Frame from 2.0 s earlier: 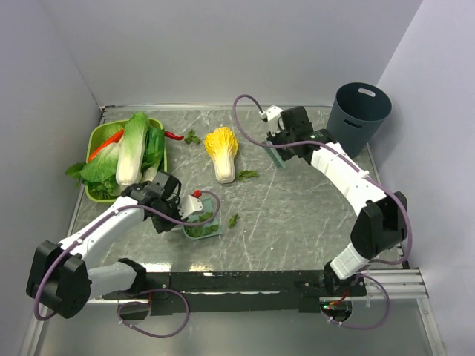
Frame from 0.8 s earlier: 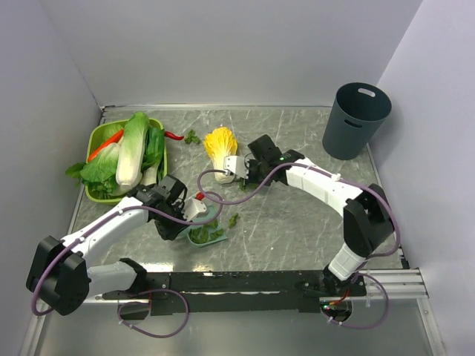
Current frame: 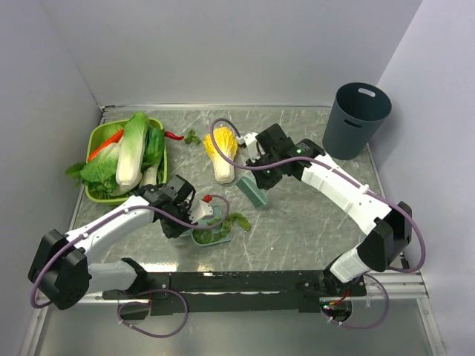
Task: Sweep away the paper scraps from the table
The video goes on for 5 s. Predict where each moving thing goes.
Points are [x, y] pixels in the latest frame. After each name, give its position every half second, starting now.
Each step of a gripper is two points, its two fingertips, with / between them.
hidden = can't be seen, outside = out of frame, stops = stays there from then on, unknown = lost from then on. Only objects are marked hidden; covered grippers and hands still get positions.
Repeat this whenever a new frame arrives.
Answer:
mint green dustpan: [208, 227] [216, 224] [222, 220] [224, 217] [224, 215] [226, 212] [230, 207] [235, 193] [243, 177] [246, 173] [246, 177]
mint green hand brush: [254, 189] [248, 206] [248, 201] [255, 189] [248, 197] [251, 192] [267, 168] [286, 132] [314, 105] [350, 90] [373, 87]
clump of green paper scraps: [209, 232] [214, 230] [220, 227] [222, 224] [221, 222] [225, 218] [230, 211] [235, 197] [243, 181] [247, 178] [247, 183]
green paper scrap: [242, 221] [233, 226] [235, 217] [241, 207] [233, 214] [234, 212] [239, 205] [244, 191] [252, 175] [255, 172] [255, 177]
green paper scrap: [230, 222] [227, 224] [229, 216] [234, 209] [230, 217] [233, 217] [239, 211] [244, 198] [252, 183] [256, 179] [256, 184]
robot's left gripper: [176, 231]/[178, 236] [183, 229]/[184, 235] [194, 222]/[196, 227] [192, 224]/[193, 229] [190, 222]/[192, 227] [197, 218]/[199, 223] [202, 213]/[204, 218] [201, 204]/[203, 209] [213, 180]/[216, 186] [214, 185]/[216, 190] [216, 188]/[218, 193]
robot's right gripper: [259, 186]/[260, 185] [254, 203]/[255, 202] [249, 201]/[250, 200] [274, 172]/[275, 172] [254, 187]/[255, 187] [256, 183]/[257, 182] [277, 169]/[278, 169] [291, 130]/[292, 129] [314, 106]/[316, 106] [357, 93]/[358, 93] [378, 94]/[380, 94]

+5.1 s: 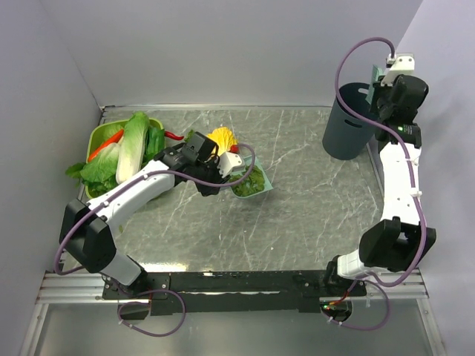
mint green dustpan: [246, 177] [246, 178] [247, 179] [248, 179] [248, 179] [248, 178] [248, 178] [249, 178] [260, 155] [273, 129] [289, 106]
mint green hand brush: [376, 87] [366, 98] [361, 108] [355, 117] [354, 119] [347, 119] [339, 121] [337, 123] [338, 138] [339, 154] [330, 189]
dark grey waste bin: [356, 120] [356, 120] [356, 122] [355, 124] [355, 130] [353, 133] [345, 136] [340, 138] stops
clump of green paper scraps: [247, 183] [247, 183] [248, 184] [249, 184] [249, 184] [249, 183] [249, 183] [250, 183] [261, 159] [273, 134] [288, 111]
green paper scrap: [255, 177] [255, 177] [257, 178] [257, 178] [258, 178] [258, 177] [258, 177] [258, 177] [269, 154] [280, 128] [295, 104]
green paper scrap: [256, 185] [256, 185] [257, 186] [258, 186] [258, 185] [258, 185] [258, 185] [259, 185] [270, 161] [282, 135] [297, 112]
robot's left gripper: [215, 188]/[218, 193] [216, 188]/[218, 193] [217, 189]/[219, 194] [218, 188]/[220, 193] [218, 188]/[220, 193] [218, 188]/[220, 193] [218, 187]/[220, 192] [218, 187]/[220, 192] [223, 177]/[225, 182] [240, 147]/[243, 152] [261, 119]/[264, 124]
robot's right gripper: [378, 94]/[380, 94] [369, 104]/[371, 104] [363, 116]/[365, 116] [359, 125]/[360, 125] [357, 126]/[358, 126] [351, 122]/[353, 122] [344, 125]/[346, 125] [344, 126]/[346, 126] [368, 109]/[369, 109] [353, 156]/[355, 155] [337, 201]/[339, 200]

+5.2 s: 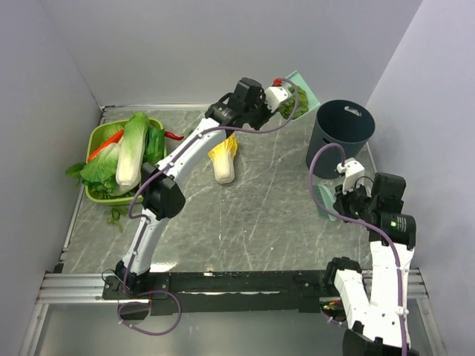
mint green dustpan: [294, 99] [307, 93] [302, 102] [274, 133] [260, 177] [259, 181] [259, 181] [259, 179] [268, 149] [281, 115] [294, 94]
mint green hand brush: [327, 201] [314, 209] [313, 195] [320, 144] [347, 110] [348, 117] [339, 131] [330, 140] [333, 140] [322, 163] [299, 202]
dark grey waste bin: [340, 138] [340, 138] [340, 138] [340, 138] [340, 138] [340, 140] [339, 143] [337, 154] stops
clump of green paper scraps: [293, 104] [307, 100] [303, 108] [272, 139] [260, 182] [260, 186] [260, 186] [260, 185] [267, 155] [278, 122] [292, 102]
green paper scrap: [300, 97] [313, 92] [309, 101] [279, 133] [267, 177] [266, 181] [266, 181] [266, 180] [274, 149] [285, 116] [298, 95]
green paper scrap: [301, 105] [315, 101] [310, 109] [280, 141] [268, 184] [268, 188] [268, 188] [268, 187] [275, 157] [286, 123] [300, 103]
robot's left gripper: [265, 116]/[268, 121] [279, 111]/[282, 116] [271, 116]/[274, 121] [242, 147]/[245, 152] [230, 189]/[232, 194] [230, 191]/[233, 195] [230, 190]/[232, 195] [229, 190]/[231, 195] [235, 166]/[237, 171] [247, 133]/[250, 138] [261, 111]/[265, 116]
robot's right gripper: [335, 205]/[336, 204] [321, 211]/[322, 210] [319, 198]/[320, 197] [330, 152]/[331, 151] [353, 113]/[355, 113] [356, 126]/[358, 125] [345, 139]/[346, 139] [335, 144]/[337, 144] [351, 138]/[353, 138] [338, 170]/[339, 169] [313, 207]/[314, 206]

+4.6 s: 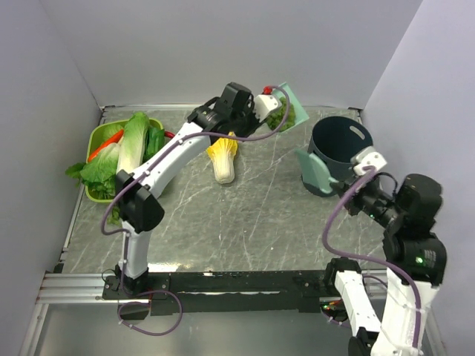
mint green dustpan: [284, 110] [296, 91] [312, 96] [323, 94] [336, 96] [344, 100] [347, 100] [328, 86] [244, 115] [203, 188] [195, 225]
mint green hand brush: [317, 172] [296, 208] [293, 215] [292, 216] [291, 216] [291, 216] [292, 217] [290, 212] [277, 166] [245, 103] [200, 94]
clump of green paper scraps: [281, 116] [295, 100] [313, 104] [326, 100] [335, 102] hidden hidden hidden hidden hidden hidden
green paper scrap: [287, 111] [300, 92] [319, 97] [330, 93] [349, 96] hidden hidden hidden hidden hidden hidden
green paper scrap: [289, 118] [303, 100] [321, 105] [332, 100] [345, 103] hidden hidden hidden hidden hidden hidden
robot's left gripper: [251, 127]/[254, 132] [264, 111]/[268, 116] [282, 117]/[285, 122] [291, 109]/[293, 115] [307, 99]/[307, 105] [310, 94]/[309, 99] [314, 96]/[313, 101] [294, 85]/[294, 90] [200, 112]/[203, 119] [164, 205]/[166, 212] [159, 229]/[160, 236]
robot's right gripper: [332, 180]/[333, 179] [308, 211]/[309, 210] [303, 219]/[304, 218] [303, 218]/[303, 217] [302, 217]/[303, 216] [302, 219]/[302, 218] [302, 219]/[303, 218] [302, 215]/[302, 214] [292, 169]/[293, 168] [262, 104]/[263, 103] [201, 97]/[202, 96]

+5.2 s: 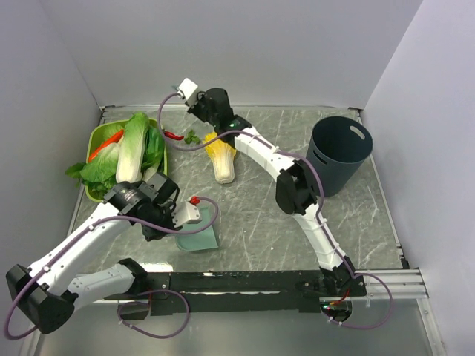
mint green dustpan: [194, 230] [193, 228] [191, 223] [187, 217] [177, 207] [161, 165] [148, 115] [153, 113] [157, 115] [161, 118] [164, 117]
mint green hand brush: [186, 99] [185, 113] [186, 128] [200, 160] [209, 168] [198, 185] [173, 211] [132, 212] [106, 207] [116, 214] [180, 225]
green paper scrap: [191, 138] [191, 138] [191, 140] [203, 172] [210, 206] [211, 215] [211, 215] [211, 215] [211, 215] [211, 215] hidden
green paper scrap: hidden hidden [117, 217] hidden hidden hidden [117, 217] [117, 217] [117, 217] [122, 220] [181, 232]
robot's left gripper: [160, 232]/[161, 238] [158, 232]/[159, 238] [157, 227]/[159, 233] [154, 222]/[156, 228] [140, 220]/[142, 227] [124, 195]/[129, 200] [124, 151]/[132, 154] [130, 147]/[137, 150] [135, 148]/[142, 151] [139, 152]/[145, 155] [142, 151]/[148, 154]
robot's right gripper: [194, 104]/[195, 103] [188, 116]/[189, 115] [194, 133]/[195, 132] [205, 152]/[206, 151] [215, 170]/[216, 169] [223, 185]/[224, 184] [192, 208]/[192, 207] [127, 203]/[127, 201] [114, 205]/[114, 203] [127, 214]/[128, 212] [181, 223]/[181, 222]

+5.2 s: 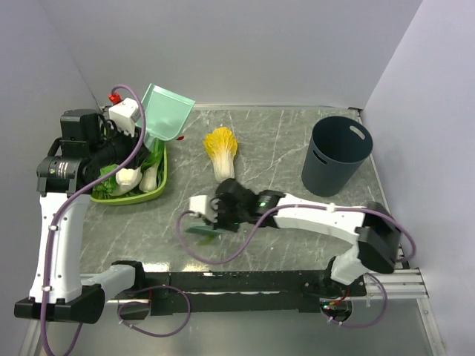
mint green dustpan: [165, 116] [172, 117] [167, 128] [165, 131] [174, 157] [193, 204] [205, 226] [219, 223] [227, 221] [232, 220] [237, 220]
mint green hand brush: [207, 229] [227, 217] [197, 197] [230, 206] [250, 211] [259, 223] [269, 204] [285, 194] [283, 201] [283, 193] [283, 185]
green paper scrap: hidden [211, 215] [212, 216] [241, 225] [248, 224] [250, 224] [246, 218] [249, 218] [248, 216] [246, 216] [244, 216]
green paper scrap: [208, 237] [242, 229] [243, 228] [257, 228] [260, 229] [261, 231] [269, 220] [271, 218] [269, 218] [266, 216] [263, 215]
robot's left gripper: [144, 149]/[150, 152] [149, 149]/[155, 152] [141, 157]/[147, 160] [138, 159]/[144, 163] [141, 175]/[146, 179] [161, 211]/[164, 216] [177, 229]/[177, 234] [189, 222]/[190, 228] [201, 220]/[201, 225] [208, 218]/[208, 223] [207, 219]/[208, 224]
robot's right gripper: [217, 226]/[217, 224] [235, 213]/[235, 211] [205, 195]/[206, 193] [234, 206]/[235, 205] [258, 209]/[258, 208] [268, 223]/[269, 222] [272, 200]/[272, 199] [292, 195]/[293, 194] [279, 202]/[280, 202] [271, 188]/[272, 188] [287, 177]/[288, 177]

